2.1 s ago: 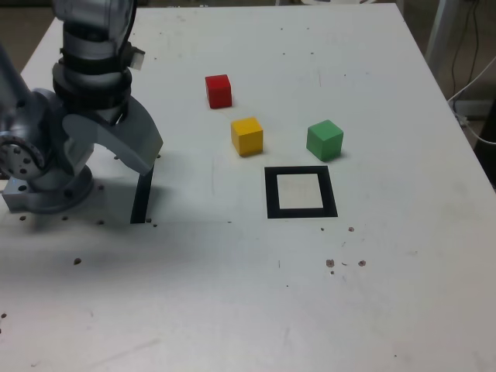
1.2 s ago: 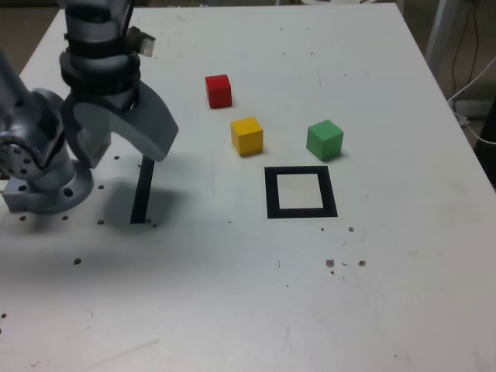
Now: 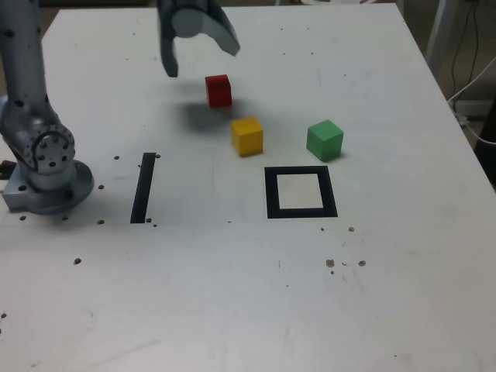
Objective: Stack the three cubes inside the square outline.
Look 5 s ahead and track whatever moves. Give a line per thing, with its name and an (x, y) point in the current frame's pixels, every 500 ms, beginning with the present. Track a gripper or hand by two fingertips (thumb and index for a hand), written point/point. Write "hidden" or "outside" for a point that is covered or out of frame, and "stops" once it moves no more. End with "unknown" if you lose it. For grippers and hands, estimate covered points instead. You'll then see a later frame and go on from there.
red cube: (219, 91) (219, 91) (218, 91) (220, 89) (226, 83) (239, 95) (262, 136) (279, 160) (291, 172) (295, 179) (296, 180)
gripper: (234, 73)/(177, 70) (239, 90)/(191, 89) (234, 103)/(200, 102) (224, 98)/(207, 98) (221, 93)/(210, 93) (241, 100)/(228, 101) (269, 142)/(254, 140) (287, 166)/(270, 164) (301, 181)/(285, 180) (311, 186)/(284, 183) (338, 188)/(278, 182)

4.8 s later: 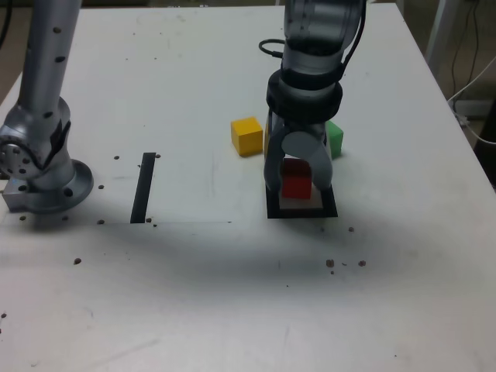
yellow cube: (247, 136) (247, 136) (247, 136) (247, 136) (250, 137) (253, 139) (259, 140) (276, 143) (292, 147) (289, 154) (288, 159)
gripper: (331, 187)/(282, 182) (341, 184)/(275, 178) (308, 146)/(241, 144) (275, 115)/(216, 118) (271, 134)/(227, 136) (260, 145)/(239, 146) (242, 145)/(238, 145) (252, 121)/(248, 121) (289, 153)/(285, 153) (282, 162)/(277, 161) (287, 168)/(281, 166)

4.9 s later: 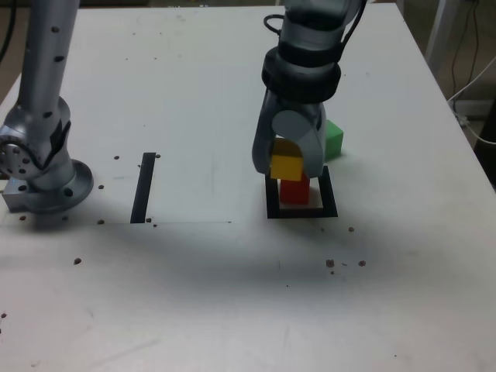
green cube: (325, 140) (325, 140) (325, 140) (325, 140) (325, 140) (325, 140) (325, 140) (325, 140) (331, 141) stops
gripper: (283, 168)/(276, 166) (294, 166)/(285, 165) (303, 170)/(283, 166) (331, 177)/(280, 165) (341, 178)/(274, 162) (335, 134)/(267, 114) (342, 144)/(287, 109) (344, 169)/(302, 135) (339, 158)/(319, 144) (330, 146)/(323, 141) (319, 90)/(310, 86)

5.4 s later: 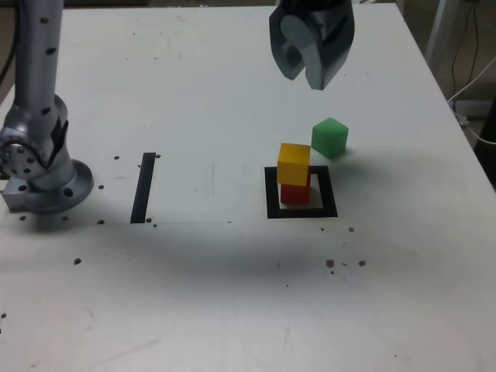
green cube: (329, 138) (329, 138) (329, 138) (331, 138) (334, 139) (339, 139) (337, 136) (324, 93) (300, 108) (292, 123) (290, 129)
gripper: (359, 97)/(307, 72) (375, 130)/(316, 99) (363, 145)/(310, 111) (361, 169)/(314, 135) (344, 158)/(321, 142) (334, 144)/(326, 140) (328, 138)/(327, 137) (320, 88)/(319, 88) (286, 113)/(284, 112) (283, 131)/(281, 131) (281, 136)/(277, 135)

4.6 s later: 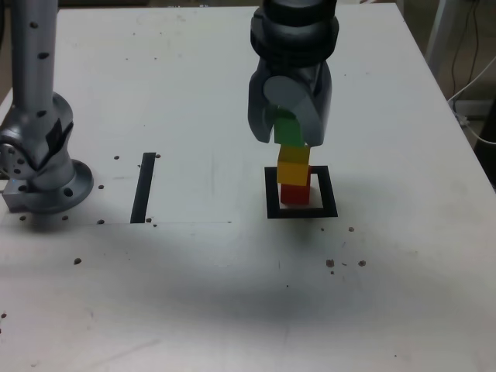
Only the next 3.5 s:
green cube: (291, 125) (289, 130) (290, 139) stops
human hand: outside outside outside (0, 45)/(22, 38) (0, 85)/(103, 100) (0, 109)/(152, 137) outside outside
gripper: (282, 132)/(280, 132) (281, 138)/(277, 138) (285, 148)/(278, 146) (318, 162)/(275, 152) (343, 166)/(269, 148) (330, 131)/(252, 117) (227, 131)/(155, 114) (185, 170)/(117, 148)

